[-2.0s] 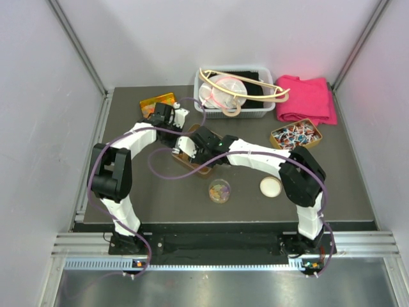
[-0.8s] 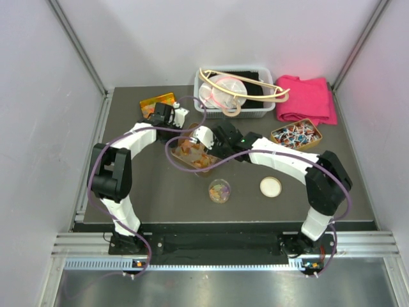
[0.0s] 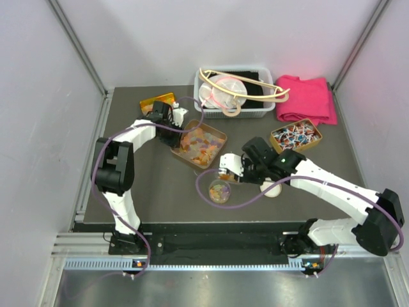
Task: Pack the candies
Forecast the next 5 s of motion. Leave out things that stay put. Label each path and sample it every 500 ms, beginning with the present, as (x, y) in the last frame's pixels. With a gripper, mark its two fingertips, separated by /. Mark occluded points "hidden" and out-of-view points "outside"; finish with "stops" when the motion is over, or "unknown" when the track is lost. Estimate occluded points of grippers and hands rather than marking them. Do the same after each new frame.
clear plastic scoop: (245, 177) (244, 185) (238, 187) (234, 187) (233, 185) (237, 166) (225, 140) (216, 134) (215, 135) (215, 132) (216, 131)
robot's left gripper: (175, 145)/(179, 147) (174, 142)/(187, 148) (172, 140)/(186, 147) (170, 139)/(184, 146) (169, 138)/(183, 144) (169, 138)/(183, 144) (170, 138)/(182, 143) (172, 138)/(180, 142) (175, 140)/(179, 143) (176, 139)/(183, 142) (181, 133)/(187, 136)
robot's right gripper: (248, 179)/(249, 174) (257, 183)/(256, 177) (252, 179)/(251, 173) (250, 178)/(248, 173) (247, 174)/(244, 169) (243, 167)/(241, 162) (230, 137)/(228, 133) (223, 130)/(220, 126) (223, 130)/(221, 126) (221, 129)/(219, 125) (220, 132)/(219, 128)

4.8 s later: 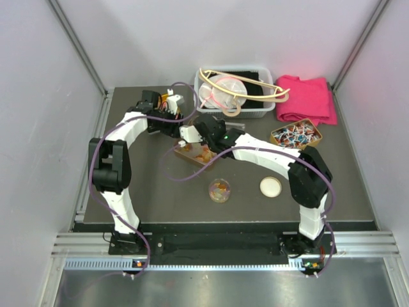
clear plastic scoop: (217, 127) (215, 135) (210, 146) (210, 147) (212, 145) (210, 142) (206, 139) (206, 139) (205, 143) (204, 145) (202, 146)
robot's left gripper: (178, 133)/(185, 136) (184, 133)/(190, 136) (183, 132)/(190, 135) (184, 132)/(191, 135) (175, 136)/(182, 139) (176, 142)/(180, 144) stops
robot's right gripper: (219, 126)/(219, 121) (218, 134)/(218, 129) (212, 140)/(211, 135) (208, 141)/(207, 136) (222, 136)/(222, 131) (222, 136)/(221, 132) (220, 133)/(218, 129) (216, 135)/(215, 131) (215, 142)/(213, 138) (211, 143)/(208, 139) (208, 143)/(206, 139)

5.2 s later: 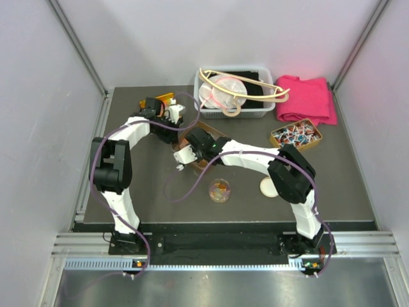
square tin of pastel gummies: (199, 146) (203, 152) (205, 153) (204, 147) (201, 140) (201, 138) (202, 138) (203, 138) (203, 138) (204, 138) (204, 141)
clear plastic scoop: (201, 146) (206, 150) (213, 149) (225, 140) (229, 131) (232, 128) (228, 132) (223, 140) (216, 145) (211, 146) (211, 148)
robot's left gripper: (178, 142)/(179, 143) (185, 147)/(185, 148) (185, 144)/(186, 144) (183, 138)/(183, 139) (181, 132)/(182, 133) (182, 125)/(183, 125) (183, 125)/(184, 126) (184, 126)/(185, 126) (185, 126)/(185, 127) (185, 126)/(186, 127) (185, 131)/(186, 131)
robot's right gripper: (208, 144)/(206, 140) (216, 158)/(214, 154) (224, 154)/(222, 149) (230, 140)/(227, 136) (230, 124)/(227, 119) (235, 122)/(231, 119) (233, 126)/(229, 123) (225, 138)/(222, 135) (224, 146)/(221, 142) (222, 146)/(220, 142) (222, 151)/(220, 147)

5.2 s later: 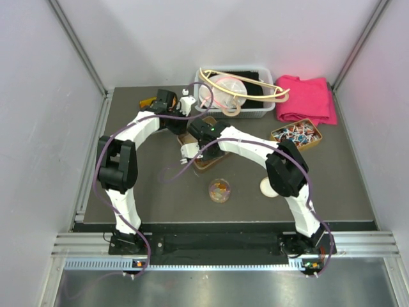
clear plastic scoop: (210, 149) (213, 146) (215, 142) (218, 135) (227, 142) (243, 155) (240, 171) (238, 185) (236, 183) (244, 175) (249, 167)
robot's left gripper: (185, 132)/(186, 132) (186, 131)/(187, 132) (185, 131)/(186, 131) (183, 130)/(183, 130) (178, 128)/(184, 131) (173, 119)/(187, 124) (167, 112)/(181, 119) (164, 114)/(178, 122) (162, 119)/(177, 126) (160, 122)/(175, 129) (160, 126)/(175, 132)
robot's right gripper: (220, 153)/(219, 149) (221, 150)/(221, 146) (223, 145)/(224, 140) (226, 134)/(227, 129) (236, 144)/(237, 139) (254, 154)/(254, 149) (259, 179)/(258, 174) (260, 178)/(258, 173) (256, 175)/(253, 170) (253, 172)/(250, 168) (252, 165)/(248, 161)

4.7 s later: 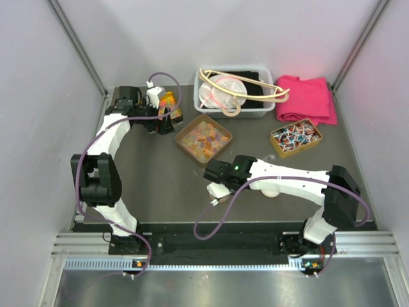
clear plastic scoop: (249, 171) (249, 165) (240, 155) (229, 155) (223, 150) (222, 148) (225, 147) (229, 146) (228, 143) (226, 138) (224, 130)
robot's left gripper: (160, 124)/(174, 130) (161, 128)/(175, 134) (167, 127)/(179, 133) (195, 127)/(199, 136) (201, 133)/(206, 142) (202, 133)/(207, 143) (202, 134)/(207, 144) (202, 135)/(208, 145) (194, 127)/(201, 134) (175, 126)/(187, 132) (171, 130)/(181, 135)
robot's right gripper: (252, 171)/(249, 166) (252, 164)/(248, 160) (242, 153)/(239, 148) (239, 151)/(238, 146) (231, 142)/(231, 137) (229, 142)/(229, 137) (229, 147)/(229, 142) (230, 146)/(230, 140) (233, 140)/(234, 135) (233, 135)/(233, 130) (230, 122)/(229, 117)

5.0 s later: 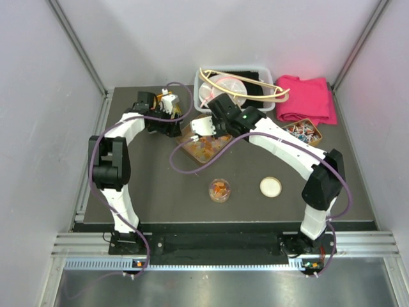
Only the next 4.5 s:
clear plastic scoop: (224, 130) (223, 127) (226, 129) (227, 131) (228, 133) (228, 132) (228, 132) (227, 132) (221, 138) (221, 136)
robot's left gripper: (171, 130)/(181, 135) (180, 133)/(182, 135) (185, 132)/(185, 132) (186, 129)/(186, 129) (188, 127)/(188, 127) (187, 132)/(187, 132) (185, 127)/(185, 127) (185, 123)/(185, 123) (184, 126)/(184, 126) (182, 131)/(182, 131)
robot's right gripper: (230, 122)/(229, 117) (230, 119)/(228, 114) (232, 125)/(230, 120) (234, 125)/(232, 120) (235, 128)/(233, 123) (236, 128)/(234, 123) (236, 126)/(233, 121) (234, 127)/(232, 123) (229, 134)/(226, 130) (230, 134)/(228, 130)

